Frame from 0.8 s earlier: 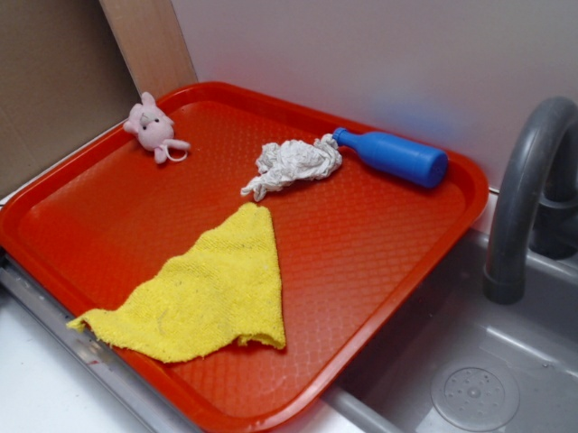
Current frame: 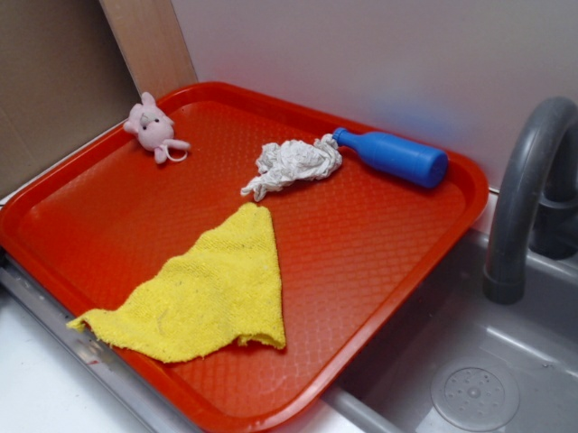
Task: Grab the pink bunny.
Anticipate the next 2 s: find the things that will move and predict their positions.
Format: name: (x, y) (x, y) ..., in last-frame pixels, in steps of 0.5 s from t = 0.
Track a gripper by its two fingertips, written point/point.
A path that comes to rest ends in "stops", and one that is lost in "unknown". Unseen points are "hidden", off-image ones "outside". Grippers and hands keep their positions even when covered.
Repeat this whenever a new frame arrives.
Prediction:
pink plush bunny: (154, 128) (154, 128) (154, 128) (149, 130) (143, 134)
black robot gripper: outside (38, 67)/(85, 47) (90, 101)/(135, 79) (122, 130)/(164, 113) (128, 142)/(165, 133)

